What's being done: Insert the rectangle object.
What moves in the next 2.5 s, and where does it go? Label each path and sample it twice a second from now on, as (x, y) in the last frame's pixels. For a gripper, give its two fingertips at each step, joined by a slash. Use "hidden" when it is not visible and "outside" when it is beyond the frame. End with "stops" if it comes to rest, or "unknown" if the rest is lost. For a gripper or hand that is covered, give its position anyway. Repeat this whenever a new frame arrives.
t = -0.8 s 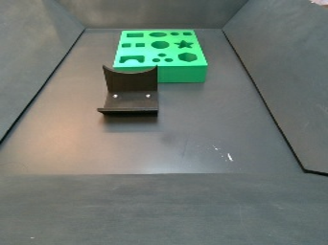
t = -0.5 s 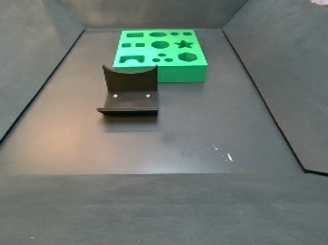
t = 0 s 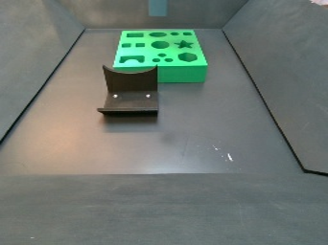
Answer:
blue rectangular block: (157, 2) (151, 8) (144, 11) (138, 15) (134, 17) (134, 17)
robot gripper: outside (139, 2)/(162, 2) (133, 6)/(155, 6) (127, 11)/(149, 11) (123, 14)/(145, 14) (123, 15)/(145, 15)

